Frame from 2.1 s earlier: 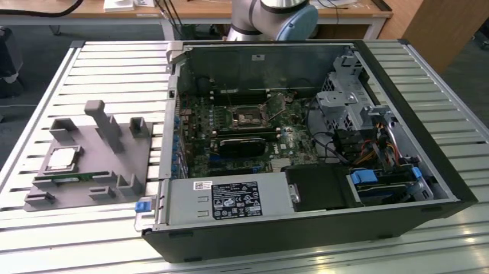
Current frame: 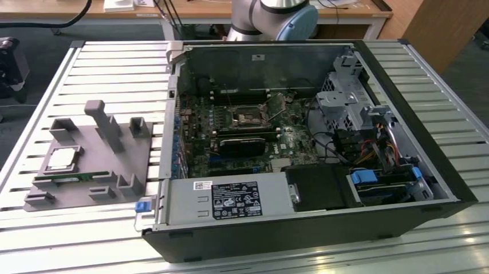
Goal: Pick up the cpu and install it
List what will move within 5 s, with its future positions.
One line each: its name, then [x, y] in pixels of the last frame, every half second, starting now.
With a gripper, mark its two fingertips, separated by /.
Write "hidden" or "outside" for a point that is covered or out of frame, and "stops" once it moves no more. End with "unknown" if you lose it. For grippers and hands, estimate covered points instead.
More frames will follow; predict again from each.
gripper: [26, 105]/outside [27, 106]/outside [35, 115]/[4, 117] [36, 117]/[6, 119] [37, 117]/[6, 119] [37, 117]/[6, 119] [37, 117]/[6, 119] [38, 117]/[5, 119] [41, 115]/outside [39, 116]/[2, 118] [34, 117]/[9, 119]

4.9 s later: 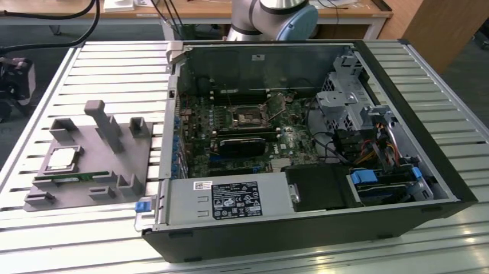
gripper: [35, 117]/[8, 119] [30, 118]/[15, 119] [24, 119]/[21, 119] [26, 119]/[19, 119] [31, 118]/[13, 119] [46, 112]/outside [46, 113]/outside [46, 113]/outside [46, 113]/outside [44, 115]/outside [42, 116]/outside

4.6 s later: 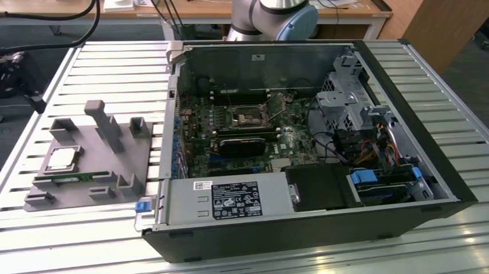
gripper: [44, 115]/outside [41, 116]/[0, 119] [40, 117]/[3, 119] [40, 118]/[4, 120] [41, 119]/[5, 121] [42, 120]/[6, 123] [43, 120]/[7, 123] stops

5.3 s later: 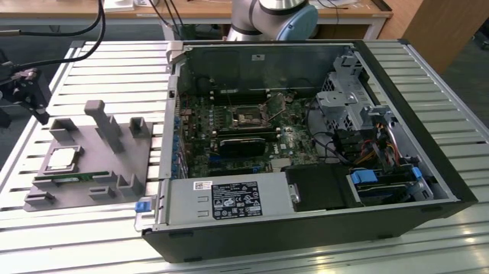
gripper: [47, 125]/[12, 128] [48, 127]/[14, 130] [49, 129]/[15, 131] [52, 132]/[18, 135] [54, 136]/[21, 138] [56, 138]/[23, 140] [57, 139]/[25, 142] [58, 139]/[25, 142] [58, 140]/[25, 142] [59, 141]/[27, 143] [61, 143]/[29, 146]

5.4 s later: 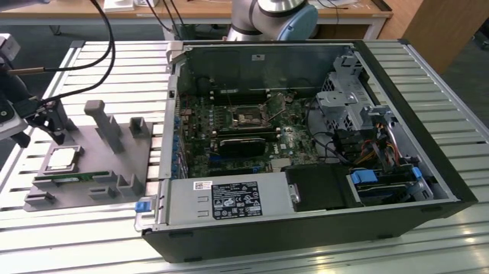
gripper: [62, 145]/[31, 147] [63, 145]/[31, 148] [66, 150]/[35, 153] [66, 150]/[35, 153] [67, 152]/[37, 154] [68, 153]/[38, 155] [70, 154]/[39, 156] [73, 156]/[40, 158] [74, 156]/[42, 158] [75, 158]/[44, 160] [77, 159]/[45, 161]

